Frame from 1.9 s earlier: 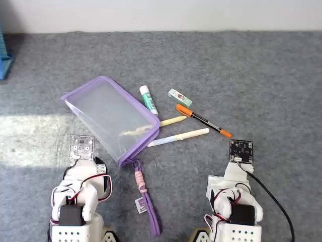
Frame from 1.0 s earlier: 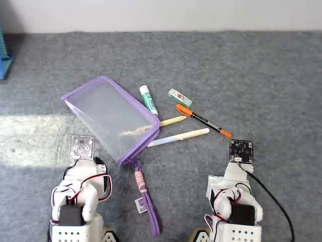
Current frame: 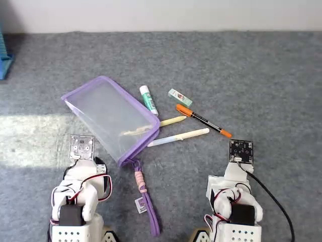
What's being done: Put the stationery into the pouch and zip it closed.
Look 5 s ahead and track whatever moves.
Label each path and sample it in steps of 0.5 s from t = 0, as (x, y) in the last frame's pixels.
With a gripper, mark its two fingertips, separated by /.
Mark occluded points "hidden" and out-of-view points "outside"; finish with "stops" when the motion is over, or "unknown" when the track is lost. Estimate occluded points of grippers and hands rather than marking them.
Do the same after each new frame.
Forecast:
purple mesh zipper pouch: (114, 119) (114, 119) (114, 119) (114, 119) (114, 119) (114, 119) (114, 119) (114, 119) (115, 119) (120, 119) (128, 121)
right gripper: (225, 177)/(230, 178) (225, 177)/(230, 178) (220, 176)/(226, 176) (195, 174)/(206, 171) (171, 171)/(185, 166) (146, 170)/(165, 163) (143, 173)/(157, 168) (139, 176)/(150, 172) (141, 177)/(148, 175) (147, 170)/(154, 168) (161, 166)/(168, 164)

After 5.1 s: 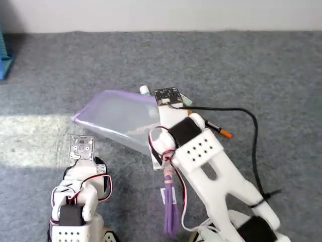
purple mesh zipper pouch: (130, 122) (133, 125) (134, 128) (133, 128) (130, 130) (129, 129) (128, 125) (127, 124) (128, 125) (127, 125) (130, 121)
left gripper: (88, 163)/(93, 163) (88, 163)/(93, 163) (88, 163)/(93, 163) (88, 163)/(93, 163) (88, 163)/(93, 163) (93, 155)/(99, 155) (89, 143)/(115, 143) (93, 139)/(129, 143) (105, 143)/(140, 149) (111, 144)/(144, 155) (113, 146)/(147, 156)
right gripper: (164, 165)/(172, 163) (167, 170)/(175, 169) (169, 173)/(177, 172) (167, 172)/(175, 170) (159, 171)/(167, 167) (151, 164)/(161, 158) (141, 152)/(151, 146) (139, 149)/(148, 143) (142, 153)/(151, 147) (143, 155)/(152, 149) (151, 150)/(159, 145)

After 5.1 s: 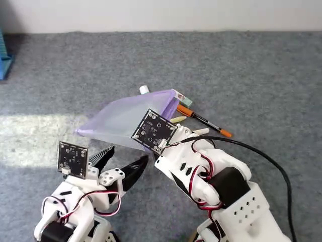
purple mesh zipper pouch: (131, 120) (130, 122) (135, 121) (139, 119) (143, 120) (147, 122) (152, 121) (152, 121) (132, 124) (121, 129) (112, 134)
mint green eraser: (180, 97) (180, 97) (181, 97) (182, 97) (184, 96) (186, 96) stops
green and white glue stick: (149, 101) (149, 101) (158, 99) (167, 97) (171, 97) (172, 96) stops
left gripper: (114, 146)/(148, 156) (119, 144)/(146, 157) (112, 142)/(130, 150) (106, 140)/(114, 143) (102, 139)/(106, 139) (102, 138)/(106, 139) (112, 137)/(117, 139) (116, 137)/(120, 140) (95, 138)/(100, 142) (87, 144)/(92, 147) (80, 149)/(86, 151)
right gripper: (153, 149)/(161, 143) (149, 154)/(157, 148) (154, 154)/(163, 148) (160, 154)/(168, 149) (175, 148)/(184, 143) (192, 140)/(202, 135) (191, 142)/(200, 137) (189, 139)/(199, 134) (184, 125)/(200, 119) (188, 130)/(206, 124) (192, 129)/(213, 124)

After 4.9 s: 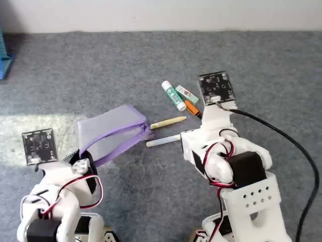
purple mesh zipper pouch: (112, 134) (112, 133) (112, 133) (112, 133) (112, 133) (112, 131) (112, 124) (111, 108) stops
mint green eraser: (187, 95) (187, 95) (187, 95) hidden hidden hidden (199, 91) (166, 88) (124, 68) (108, 74) (110, 84)
left gripper: (80, 149)/(86, 151) (80, 149)/(86, 151) (80, 149)/(86, 151) (80, 149)/(86, 151) (80, 149)/(86, 151) (80, 145)/(85, 147) (79, 132)/(84, 133) (79, 105)/(84, 107) (80, 100)/(85, 102) stops
right gripper: (191, 134)/(211, 129) (197, 106)/(219, 103) (185, 100)/(203, 92) (185, 99)/(198, 90) (188, 96)/(197, 91) (195, 91)/(204, 86) (196, 98)/(207, 94) (160, 94)/(175, 90) (116, 73)/(132, 67) (101, 77)/(114, 70) (104, 86)/(121, 75)

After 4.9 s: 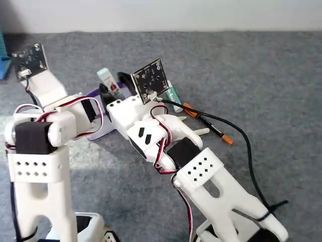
purple mesh zipper pouch: (111, 106) (111, 106) (111, 105) (109, 105) (105, 105) (102, 104) stops
orange and black marker: (207, 124) (207, 124) (207, 124) hidden (207, 124) (207, 124) (206, 124) (202, 117) (196, 105) (156, 79) (103, 56)
left gripper: (82, 99)/(87, 101) (81, 99)/(86, 102) (80, 99)/(85, 102) (78, 99)/(83, 101) (73, 100)/(78, 102) (70, 100)/(75, 103) stops
right gripper: (102, 85)/(120, 74) (113, 90)/(127, 82) (111, 88)/(119, 84) (152, 95)/(157, 93) (193, 108)/(201, 105) (195, 112)/(209, 105) (193, 113)/(203, 107) (190, 103)/(198, 99) (182, 87)/(194, 83) (142, 58)/(157, 53) (89, 35)/(104, 31)

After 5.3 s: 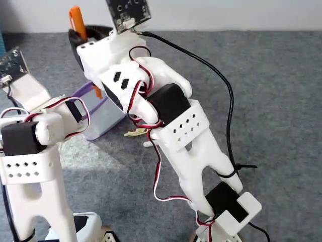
green and white glue stick: hidden hidden hidden (173, 96) hidden hidden (190, 97) (215, 120) (227, 134) (228, 136) (228, 137)
right gripper: (71, 31)/(85, 27) (93, 46)/(121, 33) (146, 77)/(169, 70) (177, 96)/(194, 93) (172, 98)/(184, 94) (170, 94)/(179, 90) (184, 95)/(193, 91) (209, 118)/(218, 114) (221, 132)/(229, 128) stops

